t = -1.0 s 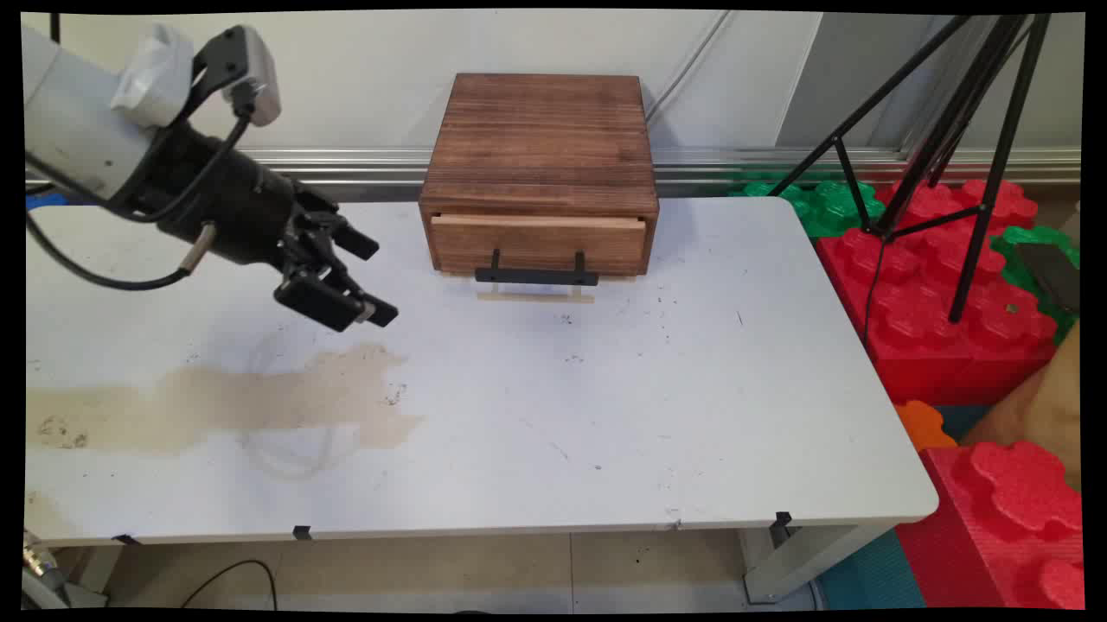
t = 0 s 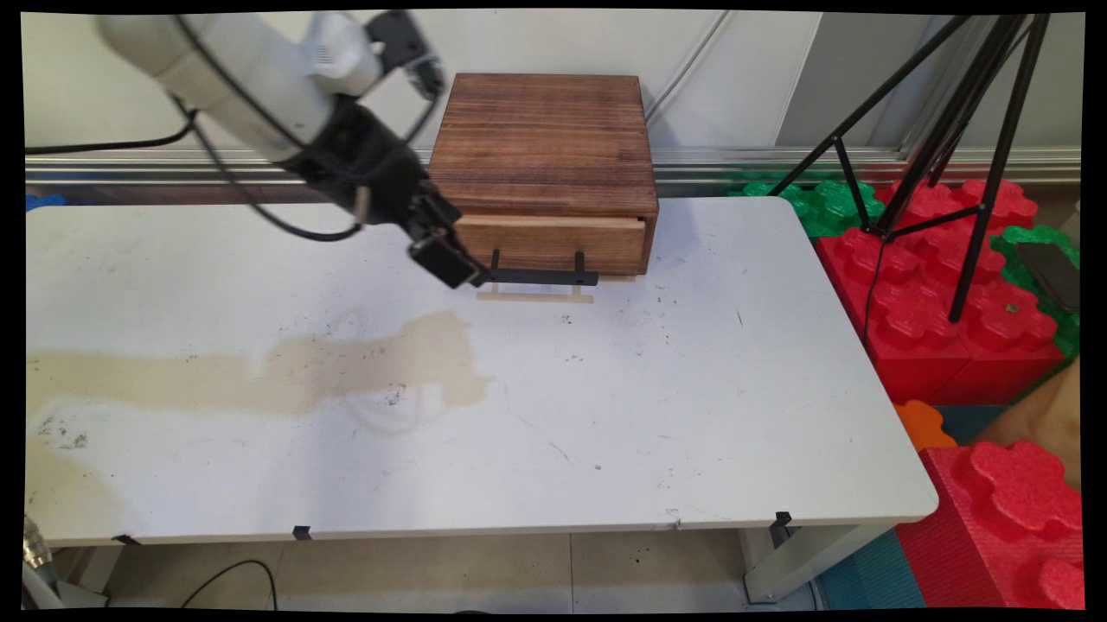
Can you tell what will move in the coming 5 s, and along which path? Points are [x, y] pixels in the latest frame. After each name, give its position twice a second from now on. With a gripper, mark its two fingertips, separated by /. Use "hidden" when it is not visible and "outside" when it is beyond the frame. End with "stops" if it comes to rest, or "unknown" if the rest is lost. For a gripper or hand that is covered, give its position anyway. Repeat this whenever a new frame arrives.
wooden drawer with black handle: [538, 218] [538, 218] [538, 218] [538, 218] [538, 218] [538, 218] [538, 219] [538, 228] [537, 243] [536, 257] [535, 272]
robot gripper: [483, 278]/[460, 221] [516, 282]/[493, 228] [550, 287]/[526, 235] [560, 289]/[536, 243] [562, 295]/[538, 252] [563, 309]/[538, 264] [565, 323]/[539, 275] [567, 340]/[540, 289] [567, 364]/[538, 310] [566, 390]/[537, 332] [562, 420]/[534, 358]

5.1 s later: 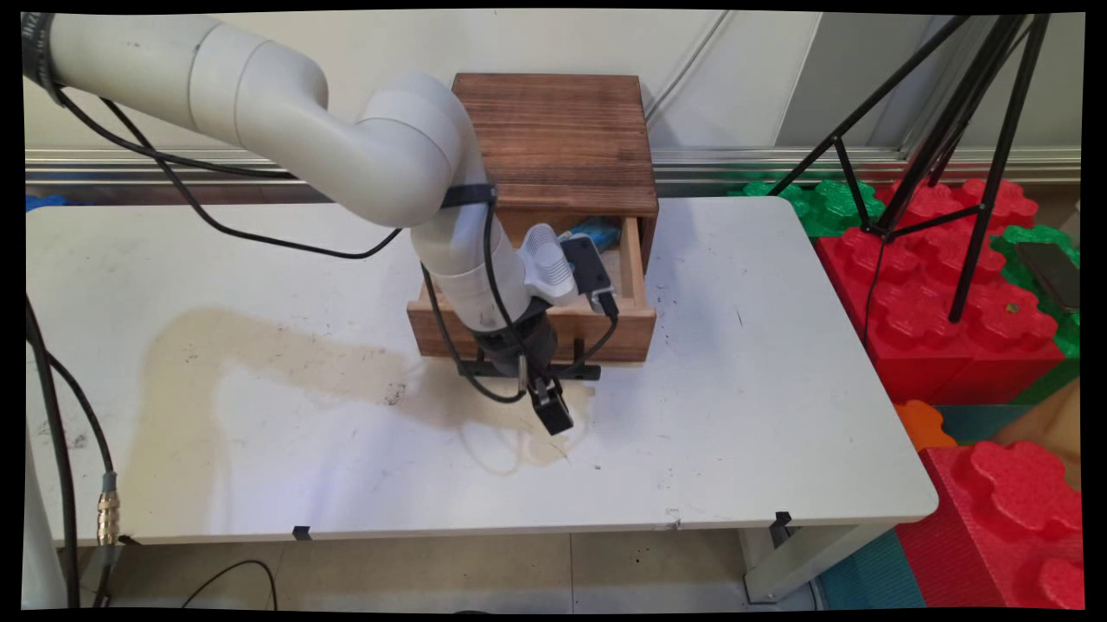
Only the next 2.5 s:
wooden drawer with black handle: [534, 276] [533, 289] [532, 301] [531, 310] [530, 320] [529, 325]
blue snack packet: [583, 238] [582, 254] [581, 267] [580, 277] [580, 287] [579, 292]
robot gripper: [560, 428]/[533, 365] [558, 454]/[531, 387] [555, 478]/[528, 407] [550, 498]/[525, 424] [546, 518]/[522, 440] [543, 529]/[521, 449]

